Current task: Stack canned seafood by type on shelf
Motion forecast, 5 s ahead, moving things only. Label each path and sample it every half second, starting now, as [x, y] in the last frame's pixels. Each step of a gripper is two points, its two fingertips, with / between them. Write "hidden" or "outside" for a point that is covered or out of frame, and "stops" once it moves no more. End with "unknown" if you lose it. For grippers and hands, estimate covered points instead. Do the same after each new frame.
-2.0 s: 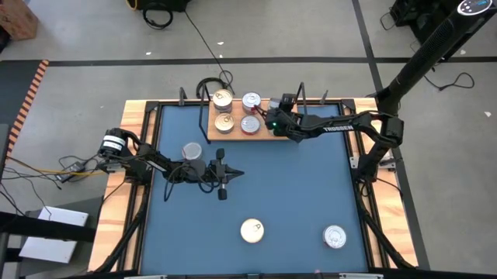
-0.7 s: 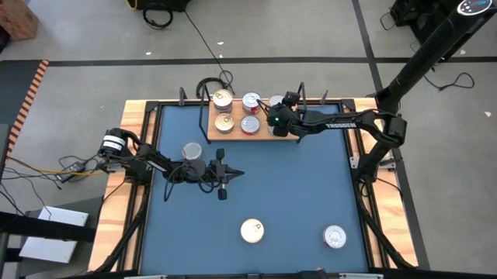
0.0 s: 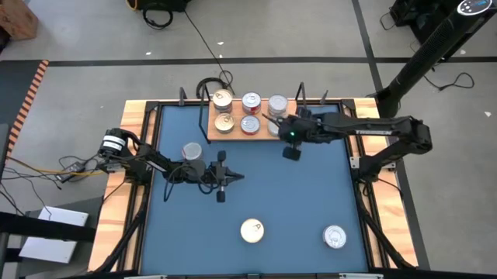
red can with silver lid: [334, 237] [334, 237] [334, 237] [334, 237] [334, 237] [333, 236] [331, 224] [330, 218] hidden hidden hidden
robot's right gripper: [285, 132]/[286, 129] [288, 169]/[288, 169] [294, 189]/[294, 187] [310, 211]/[310, 205] [330, 233]/[329, 226] [336, 234]/[335, 227] [327, 224]/[327, 221] [306, 206]/[306, 204] [321, 218]/[319, 208] [334, 223]/[328, 208] [334, 220]/[330, 210]

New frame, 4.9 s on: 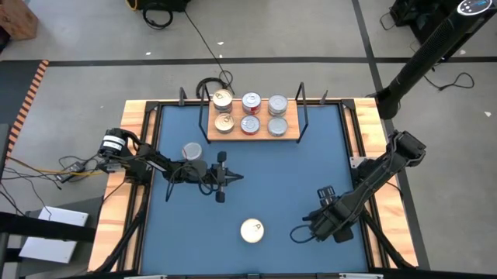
red can with silver lid: hidden hidden hidden [264, 144] [252, 128] [248, 122] stops
robot's left gripper: [243, 177]/[243, 177] [243, 177]/[243, 177] [243, 177]/[243, 178] [244, 178]/[244, 178] [244, 178]/[244, 178] [244, 178]/[244, 178] [244, 178]/[244, 178] [244, 178]/[244, 178] [244, 178]/[244, 178] [244, 185]/[244, 186] [247, 206]/[247, 206]
robot's right gripper: [334, 221]/[329, 209] [329, 220]/[326, 212] [290, 183]/[288, 176] [274, 151]/[272, 144] [257, 133]/[254, 127] [252, 125]/[249, 119] [256, 129]/[253, 120] [255, 133]/[253, 120] [255, 133]/[254, 120] [256, 160]/[255, 154] [260, 184]/[260, 184]

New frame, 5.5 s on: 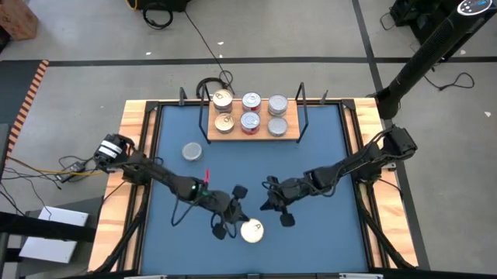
can with gold lid: [252, 230] [252, 230] [252, 230] [252, 230] [252, 230] [253, 229] [252, 224] [250, 216] [252, 209] [255, 202] [256, 198]
robot's left gripper: [249, 221]/[249, 221] [241, 236]/[240, 238] [242, 231]/[240, 235] [242, 230]/[239, 234] [243, 230]/[240, 233] [244, 230]/[241, 233] [244, 228]/[244, 228] [247, 228]/[247, 228] [253, 221]/[253, 221] [257, 205]/[257, 205] [255, 197]/[256, 198]
robot's right gripper: [261, 209]/[261, 209] [261, 217]/[261, 217] [263, 221]/[263, 220] [264, 220]/[264, 219] [264, 220]/[264, 219] [264, 220]/[264, 220] [267, 219]/[267, 218] [273, 213]/[273, 212] [276, 220]/[274, 215] [270, 214]/[269, 199] [267, 211]/[266, 192]

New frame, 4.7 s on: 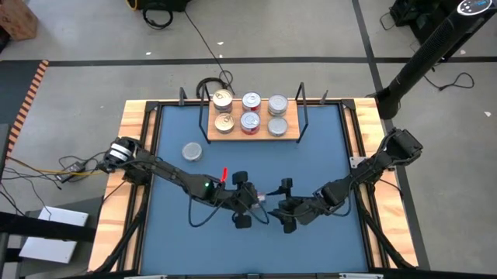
can with gold lid: [256, 199] [257, 198] [257, 197] [255, 197] [254, 198] [253, 199] [253, 198] [252, 195] [247, 185] [232, 154] [225, 133]
robot's left gripper: [258, 199]/[258, 199] [254, 196]/[255, 201] [251, 188]/[254, 203] [254, 189]/[258, 205] [252, 189]/[257, 204] [250, 192]/[258, 205] [251, 191]/[258, 204] [248, 191]/[253, 202] [246, 188]/[249, 198] [229, 150]/[231, 160] [223, 125]/[225, 134]
robot's right gripper: [268, 212]/[267, 195] [267, 209]/[266, 191] [266, 206]/[266, 188] [266, 206]/[266, 187] [267, 205]/[266, 187] [266, 205]/[266, 187] [267, 205]/[267, 187] [267, 204]/[267, 187] [267, 204]/[267, 187] [266, 198]/[267, 185] [267, 183]/[267, 182]

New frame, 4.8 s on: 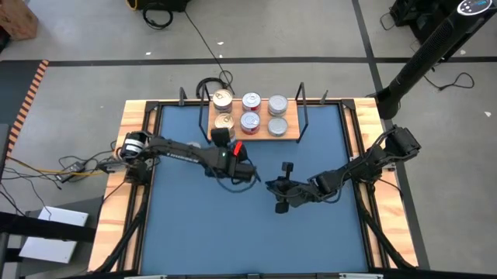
can with gold lid: [225, 133] hidden hidden hidden hidden hidden [224, 121] stops
robot's left gripper: [225, 136]/[227, 145] [226, 118]/[228, 127] [223, 111]/[225, 120] [224, 112]/[227, 125] [223, 118]/[225, 131] [224, 119]/[226, 131] [239, 150]/[239, 151] [239, 173]/[239, 173] [218, 178]/[218, 178] [196, 164]/[196, 164] [194, 150]/[194, 150]

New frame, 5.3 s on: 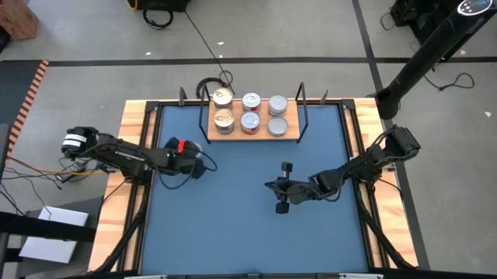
silver can: [193, 152] [210, 165] [224, 173] [248, 184] [252, 192] [256, 199] [258, 201] [258, 201] [256, 197] stops
robot's left gripper: [194, 153]/[194, 154] [212, 167]/[212, 167] [224, 175]/[225, 176] [247, 187]/[247, 187] [259, 201]/[259, 202] [254, 188]/[254, 188] [251, 182]/[251, 182] [251, 184]/[251, 184] [254, 188]/[254, 188] stops
robot's right gripper: [265, 184]/[265, 184] [265, 189]/[265, 188] [263, 195]/[263, 194] [265, 202]/[265, 202] [270, 206]/[270, 206] [262, 210]/[262, 209] [266, 214]/[265, 213] [265, 214]/[265, 213] [262, 208]/[262, 208] [259, 203]/[259, 202] [259, 201]/[259, 201]

